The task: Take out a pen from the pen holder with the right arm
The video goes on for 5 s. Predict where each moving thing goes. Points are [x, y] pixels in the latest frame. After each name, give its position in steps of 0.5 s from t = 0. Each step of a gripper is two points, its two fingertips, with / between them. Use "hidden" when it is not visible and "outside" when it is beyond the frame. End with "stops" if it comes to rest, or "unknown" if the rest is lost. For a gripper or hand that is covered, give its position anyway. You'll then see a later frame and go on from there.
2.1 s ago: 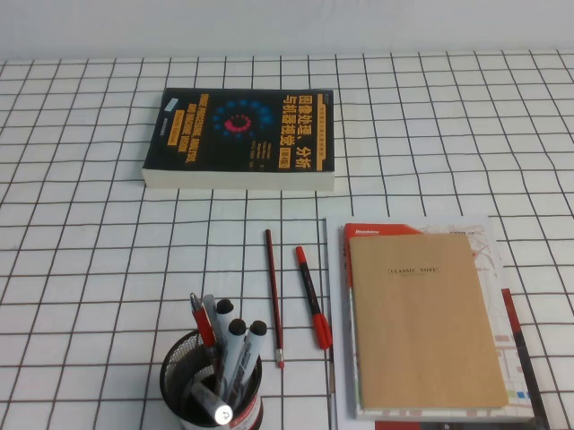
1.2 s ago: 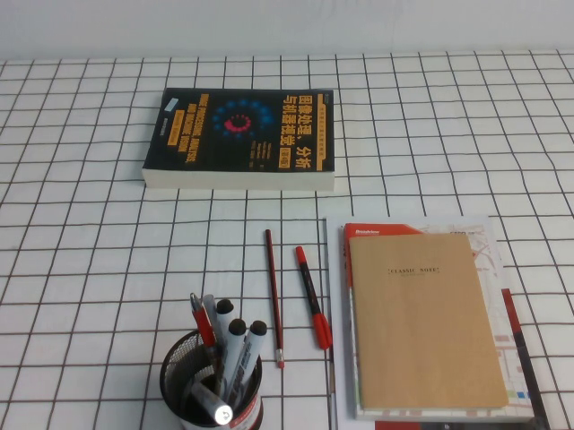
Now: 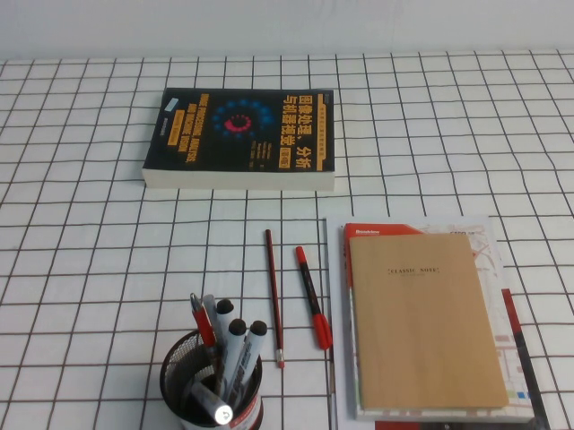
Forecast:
white marker pen: [205, 400] [205, 400] [205, 400] [205, 400] [205, 400] [205, 400] [205, 400] [204, 390] [202, 374] [247, 348] [324, 315]
black mesh pen holder with pens: [212, 385] [212, 385] [212, 385] [212, 385] [212, 385] [212, 385] [212, 385] [208, 387] [202, 389] stops
black robot gripper: outside outside [331, 288]/[348, 355] [305, 344]/[288, 398] [279, 380]/[242, 426] [253, 387]/[218, 428] [229, 376]/[194, 422] [220, 364]/[190, 401] [219, 347]/[195, 371] [265, 315]/[245, 332] [344, 272]/[323, 288]

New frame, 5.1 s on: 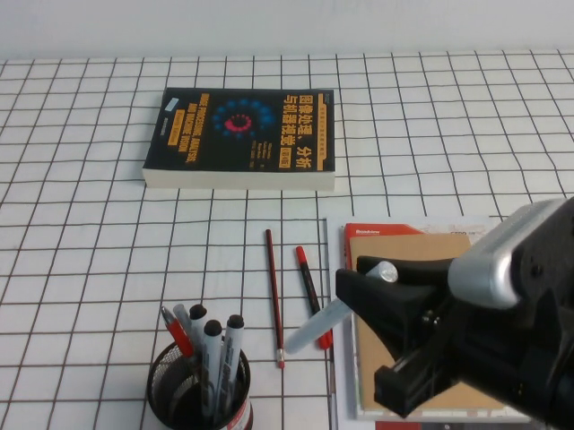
white marker pen: [340, 308] [378, 355] [369, 346] [308, 312] [296, 314] [296, 308] stops
black robot gripper: [360, 263]/[339, 279] [387, 300]/[378, 311] [348, 257]/[353, 292] [294, 246]/[291, 268] [292, 263]/[275, 275] [292, 257]/[264, 264] [327, 254]/[303, 248] [423, 285]/[414, 288] [533, 324]/[540, 343] outside outside

